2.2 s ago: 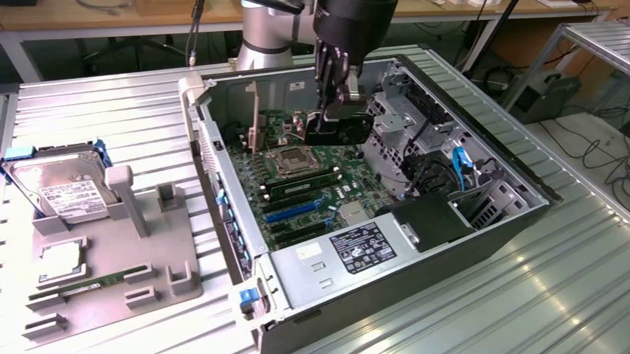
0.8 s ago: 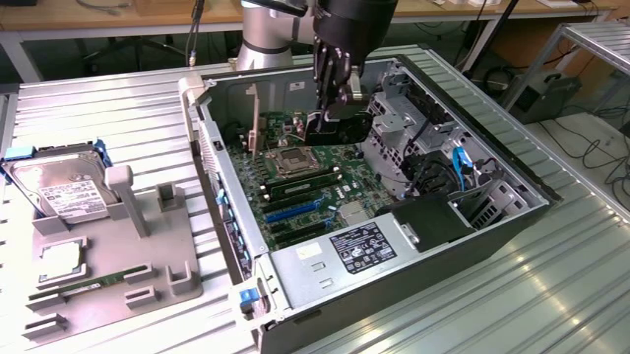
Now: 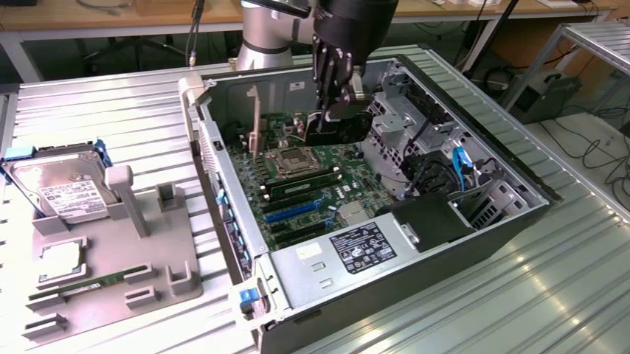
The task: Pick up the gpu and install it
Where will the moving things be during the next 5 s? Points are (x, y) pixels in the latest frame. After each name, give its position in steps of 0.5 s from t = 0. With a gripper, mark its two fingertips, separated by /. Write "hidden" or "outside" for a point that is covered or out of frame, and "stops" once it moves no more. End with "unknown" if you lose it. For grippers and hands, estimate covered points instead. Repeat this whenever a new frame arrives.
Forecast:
gripper: (322, 119)/(326, 128) (323, 119)/(327, 128) (325, 119)/(330, 127) (329, 118)/(333, 127) stops

